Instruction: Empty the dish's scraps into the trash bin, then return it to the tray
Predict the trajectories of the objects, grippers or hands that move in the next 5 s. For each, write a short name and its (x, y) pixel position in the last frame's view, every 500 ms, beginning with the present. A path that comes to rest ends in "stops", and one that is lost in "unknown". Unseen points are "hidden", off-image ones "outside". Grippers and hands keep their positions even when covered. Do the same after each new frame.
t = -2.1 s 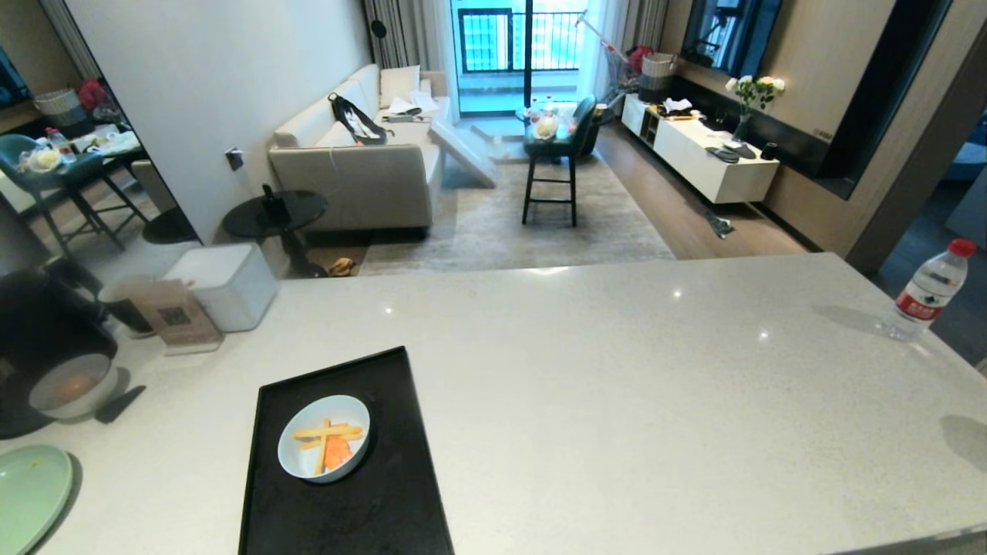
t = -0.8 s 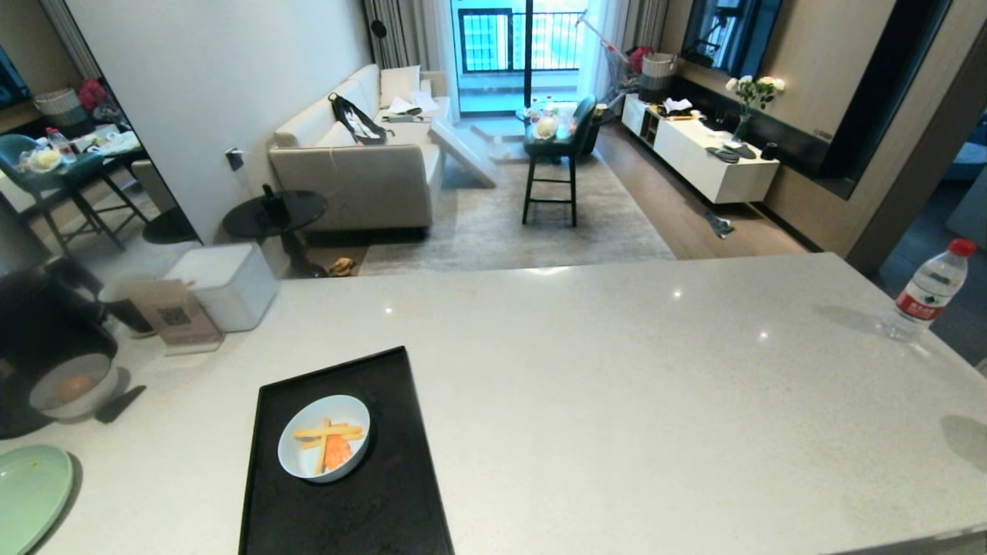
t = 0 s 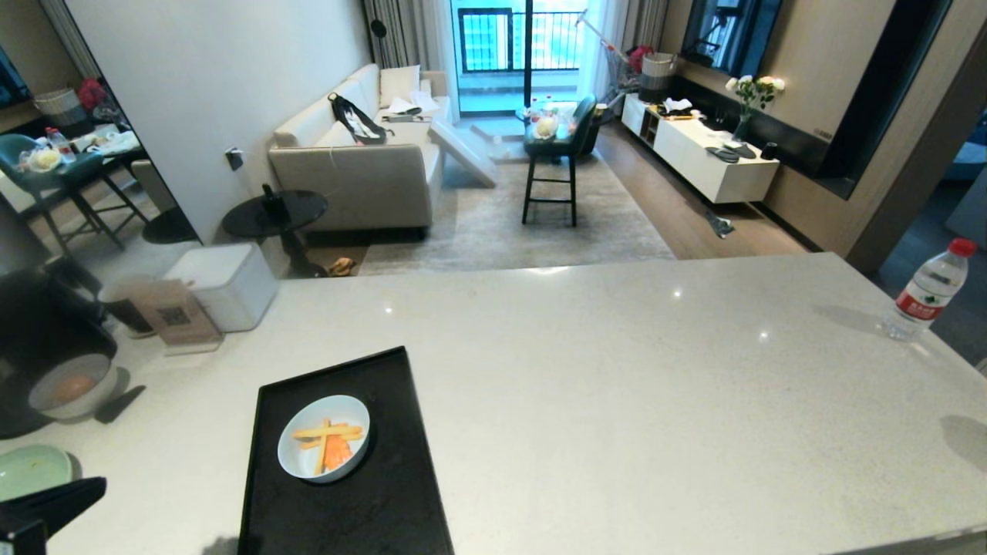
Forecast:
robot's left gripper: (66, 504) (157, 460) (235, 432) (258, 434) (256, 438) (250, 453) (245, 464) (259, 461) stops

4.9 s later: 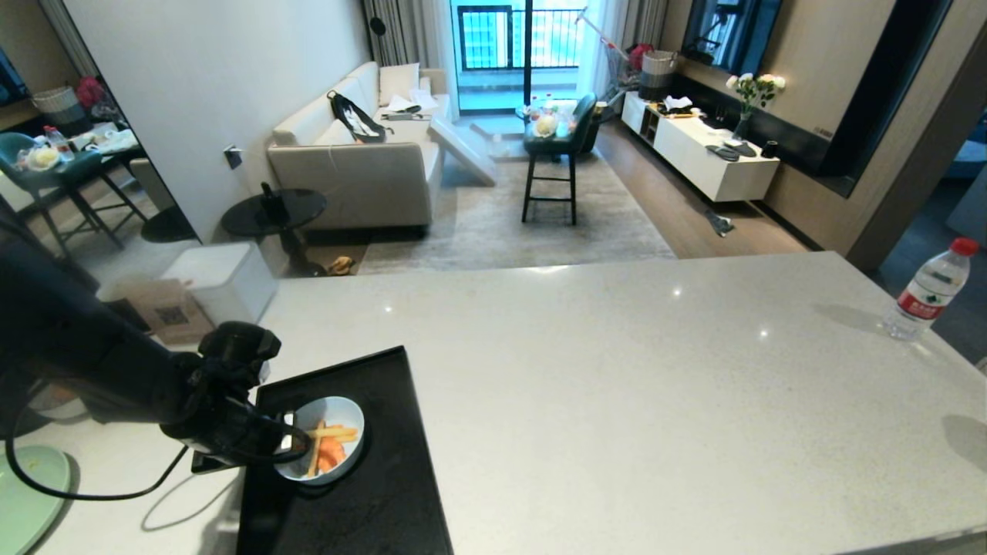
light blue bowl with food scraps: (319, 441) (311, 442) (309, 438) (293, 462) (258, 499) hidden hidden hidden (211, 553) (213, 553) hidden
robot's left gripper: (263, 458) (265, 458) (261, 446) (239, 477) (194, 516) outside outside outside stops

